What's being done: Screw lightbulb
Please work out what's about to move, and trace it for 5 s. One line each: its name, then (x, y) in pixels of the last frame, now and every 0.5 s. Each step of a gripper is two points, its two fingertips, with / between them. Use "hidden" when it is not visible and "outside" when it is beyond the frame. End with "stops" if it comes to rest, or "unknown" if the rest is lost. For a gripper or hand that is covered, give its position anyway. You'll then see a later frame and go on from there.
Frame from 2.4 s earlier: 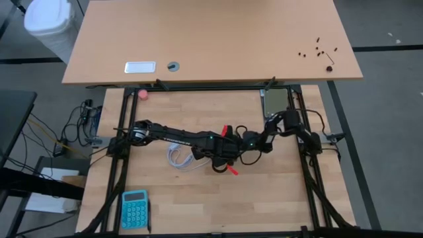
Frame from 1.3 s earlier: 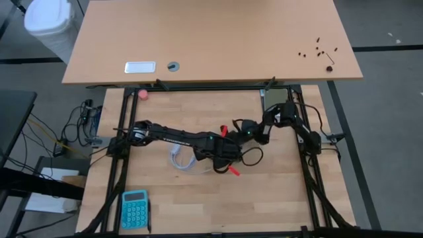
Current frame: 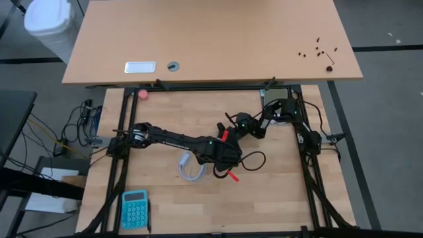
robot's left gripper: (226, 144)/(215, 149) (223, 141)/(213, 150) (227, 140)/(218, 152) (224, 137)/(216, 150) (222, 135)/(218, 149) (219, 135)/(220, 150) (218, 134)/(221, 149) (219, 135)/(221, 149) (217, 133)/(220, 147) (217, 135)/(219, 146) (216, 136)/(217, 147)

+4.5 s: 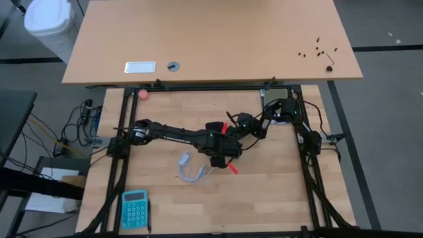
white light bulb: hidden hidden hidden (234, 167) (241, 165) (243, 164) (241, 166) (240, 167) (243, 167) stops
robot's left gripper: (217, 135)/(219, 146) (216, 136)/(217, 147) (216, 136)/(217, 148) (213, 133)/(214, 147) (217, 130)/(218, 145) (229, 148)/(227, 163) (238, 157)/(231, 170) (240, 160)/(232, 171) (245, 157)/(238, 168) (245, 161)/(239, 170) (245, 159)/(241, 167)
robot's right gripper: (217, 151)/(213, 144) (217, 151)/(213, 144) (217, 151)/(213, 144) (216, 147)/(213, 140) (221, 133)/(219, 126) (233, 145)/(233, 137) (246, 150)/(247, 143) (252, 164)/(254, 157) (251, 164)/(253, 157) (246, 163)/(249, 157) (246, 164)/(248, 157)

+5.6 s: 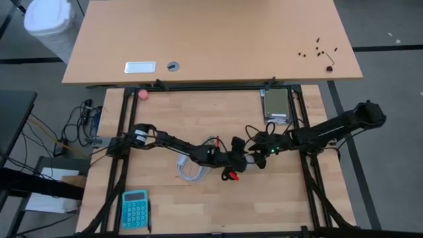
white light bulb: (245, 162) (247, 156) (245, 153) (242, 149) (233, 142) (227, 139) (224, 138) (223, 138) (223, 138) (222, 137) (218, 137)
robot's left gripper: (248, 152)/(246, 160) (246, 148)/(245, 155) (245, 144)/(244, 152) (242, 143)/(242, 150) (233, 136)/(234, 143) (231, 132)/(233, 139) (227, 133)/(229, 140) (227, 133)/(230, 140) (227, 133)/(229, 140) (227, 133)/(229, 140) (222, 134)/(225, 140)
robot's right gripper: (246, 157)/(248, 151) (248, 149)/(250, 143) (248, 141)/(251, 135) (248, 141)/(251, 135) (247, 140)/(249, 134) (243, 137)/(246, 131) (239, 138)/(242, 133) stops

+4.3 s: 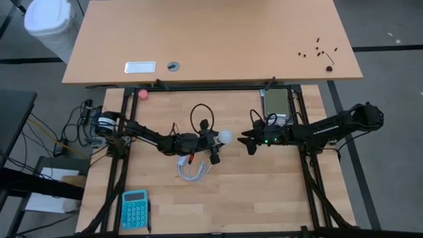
white light bulb: (223, 138) (220, 137) (216, 137) (214, 136) (215, 136) (215, 136) (215, 136) (214, 137) (214, 138) stops
robot's left gripper: (227, 133)/(229, 140) (227, 133)/(230, 140) (217, 133)/(220, 139) (218, 133)/(221, 139) (218, 132)/(221, 138) (219, 133)/(222, 140) (219, 134)/(221, 140) (218, 133)/(221, 140) (218, 135)/(222, 143) (219, 138)/(221, 148) (218, 140)/(220, 151)
robot's right gripper: (238, 139)/(242, 134) (238, 140)/(241, 135) (237, 140)/(240, 135) (234, 140)/(237, 134) (224, 139)/(227, 133) (222, 136)/(226, 129) (222, 134)/(226, 128) (222, 135)/(225, 128) (220, 138)/(223, 131) (221, 139)/(224, 132) (225, 145)/(226, 137)

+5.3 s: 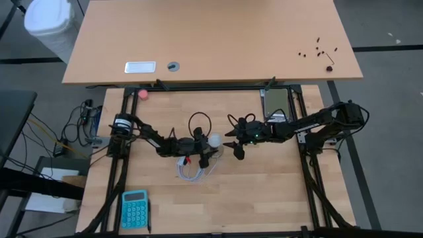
robot's right gripper: (223, 144)/(225, 136) (223, 144)/(225, 136) (223, 145)/(224, 137) (218, 150)/(219, 142) (215, 152)/(216, 144) (214, 151)/(216, 143) (211, 150)/(212, 141) (215, 152)/(212, 144) (217, 154)/(213, 145) (217, 153)/(212, 145) (215, 151)/(212, 142)

